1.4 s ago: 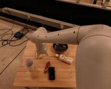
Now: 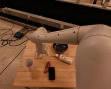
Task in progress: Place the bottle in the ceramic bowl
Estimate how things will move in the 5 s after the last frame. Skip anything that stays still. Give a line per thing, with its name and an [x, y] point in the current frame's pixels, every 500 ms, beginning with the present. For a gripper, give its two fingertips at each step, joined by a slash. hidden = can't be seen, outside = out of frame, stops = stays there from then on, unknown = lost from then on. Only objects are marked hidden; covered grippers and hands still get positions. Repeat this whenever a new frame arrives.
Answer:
white labeled plastic bottle: [65, 59] [65, 59] [65, 59] [65, 59] [65, 59] [65, 59] [65, 59] [65, 59] [65, 60] [64, 61] [62, 61]
robot's right gripper: [39, 59]/[50, 57] [39, 59]/[50, 57] [39, 59]/[50, 57] [46, 60]/[56, 56] [54, 59]/[63, 55] [58, 59]/[67, 55] [60, 59]/[68, 55] [60, 61]/[67, 57] [60, 62]/[67, 57] [62, 61]/[65, 59] [60, 60]/[61, 60]

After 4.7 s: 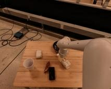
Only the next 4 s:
white labeled plastic bottle: [64, 62] [61, 59] [61, 52] [61, 47] [61, 47] stops
robot's right gripper: [62, 61]/[64, 60] [59, 58]/[60, 58] [60, 51]/[60, 51] [59, 46]/[60, 46] [58, 44]/[60, 43] [56, 46]/[63, 42] [56, 45]/[63, 42] [56, 45]/[64, 41] [56, 44]/[65, 41]

